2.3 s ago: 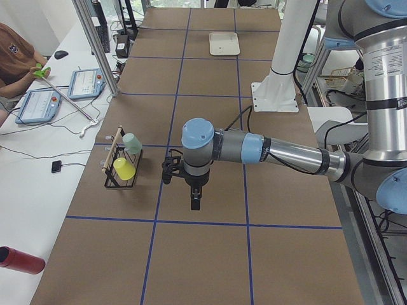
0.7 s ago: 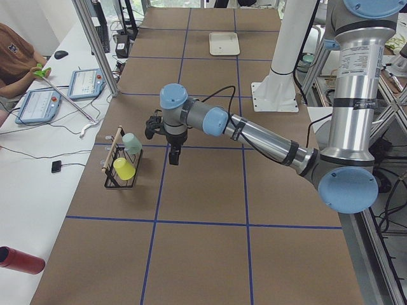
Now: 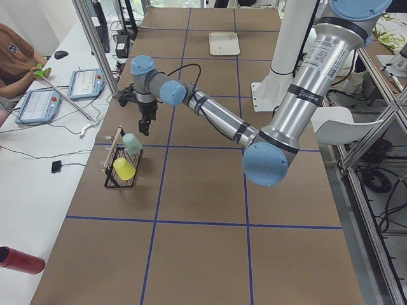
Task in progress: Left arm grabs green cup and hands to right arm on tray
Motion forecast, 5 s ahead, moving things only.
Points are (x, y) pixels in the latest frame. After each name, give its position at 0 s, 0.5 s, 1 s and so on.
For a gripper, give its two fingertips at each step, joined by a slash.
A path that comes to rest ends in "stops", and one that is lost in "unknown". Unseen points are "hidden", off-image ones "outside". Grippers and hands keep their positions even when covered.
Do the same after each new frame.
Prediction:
pale green cup: (132, 143) (132, 143) (132, 143) (132, 143) (132, 141) (133, 130) (135, 119) (149, 100) (175, 75) hidden hidden
robot's left gripper: (147, 135)/(153, 121) (130, 141)/(137, 128) (130, 145)/(137, 132) (128, 145)/(134, 133) (126, 146)/(132, 135) (123, 141)/(128, 132) (126, 124)/(131, 115) (142, 104)/(144, 94) (173, 78)/(171, 68) (187, 58)/(183, 47) (189, 46)/(184, 34)
robot's right gripper: (208, 5)/(207, 0) (208, 6)/(207, 1) (206, 6)/(205, 2) (206, 7)/(205, 2) (206, 7)/(205, 2) (206, 7)/(205, 3) (206, 9)/(204, 4) (205, 10)/(203, 6) (200, 15)/(198, 12) (194, 20)/(194, 19) (191, 33)/(191, 33)

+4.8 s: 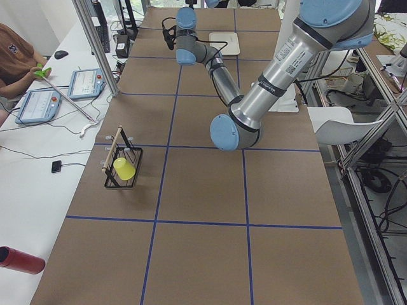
pale green cup: hidden hidden hidden (194, 29) (198, 25) (202, 22) (203, 22) (205, 22) (207, 23) (206, 27) (206, 31)
robot's left gripper: (188, 50)/(184, 39) (190, 47)/(185, 35) (190, 45)/(184, 34) (197, 39)/(189, 29) (203, 33)/(195, 24) (204, 32)/(196, 23) (205, 30)/(197, 21) (208, 32)/(200, 24) (210, 32)/(202, 24) (211, 35)/(199, 23) (203, 44)/(191, 30)
robot's right gripper: (191, 25)/(192, 25) (192, 36)/(193, 39) (195, 28)/(198, 36) (196, 22)/(200, 34) (197, 23)/(202, 37) (200, 22)/(205, 35) (203, 22)/(208, 36) (206, 25)/(208, 33) (208, 27)/(208, 30) stops

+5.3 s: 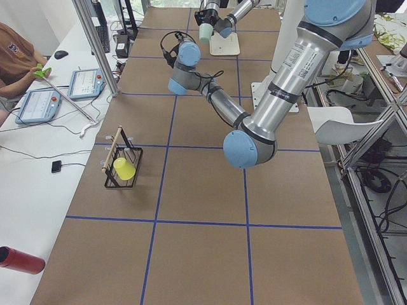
pale green cup: (205, 33) (207, 36) (209, 38) (213, 39) (217, 40) (221, 40) stops
robot's left gripper: (191, 52)/(180, 36) (175, 71)/(166, 52) (167, 94)/(160, 75) (164, 102)/(158, 82) (163, 102)/(157, 83) (163, 102)/(157, 83) (162, 106)/(156, 87) (154, 126)/(152, 107) (147, 161)/(150, 141) (144, 193)/(154, 173) (153, 207)/(163, 186)
robot's right gripper: (206, 37)/(207, 38) (205, 47)/(205, 47) (207, 40)/(207, 40) (220, 34)/(220, 33) (222, 35)/(222, 35) (222, 37)/(222, 36) (219, 29)/(220, 26) (213, 21)/(214, 18) (205, 10)/(205, 6) (201, 5)/outside (202, 4)/outside

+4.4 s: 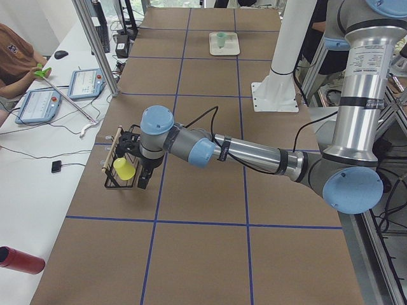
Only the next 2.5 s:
robot's left gripper: (144, 186)/(152, 166) (150, 205)/(160, 185) (161, 207)/(168, 185) (166, 207)/(170, 184) stops

